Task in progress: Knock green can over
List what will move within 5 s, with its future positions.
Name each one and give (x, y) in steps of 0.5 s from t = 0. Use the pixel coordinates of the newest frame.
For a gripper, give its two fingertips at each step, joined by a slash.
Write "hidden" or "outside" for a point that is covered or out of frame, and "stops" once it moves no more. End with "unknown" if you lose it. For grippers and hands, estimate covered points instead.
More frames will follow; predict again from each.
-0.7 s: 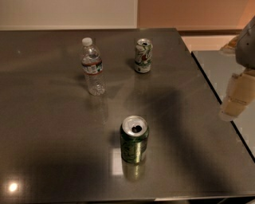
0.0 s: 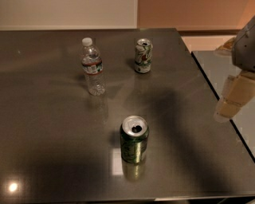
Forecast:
dark green can: (134, 139) (134, 139) (134, 139) (134, 139) (134, 139) (134, 139) (134, 139) (133, 138) (129, 134) (137, 126) (150, 116)
robot gripper: (215, 53)/(220, 119) (198, 63)/(206, 129) (182, 74)/(193, 139) (167, 82)/(180, 148) (155, 87)/(169, 153) (145, 93)/(159, 157) (137, 100)/(150, 160) (130, 108)/(140, 158) (125, 116)/(128, 145) (133, 108)/(135, 136) (146, 99)/(149, 126)

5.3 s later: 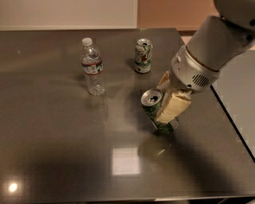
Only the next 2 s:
dark green can: (160, 111) (170, 108) (174, 104) (169, 105) (157, 112)
robot gripper: (155, 94)/(159, 120) (164, 92)/(169, 117) (167, 90)/(173, 114) (165, 87)/(172, 114) (162, 84)/(173, 120)

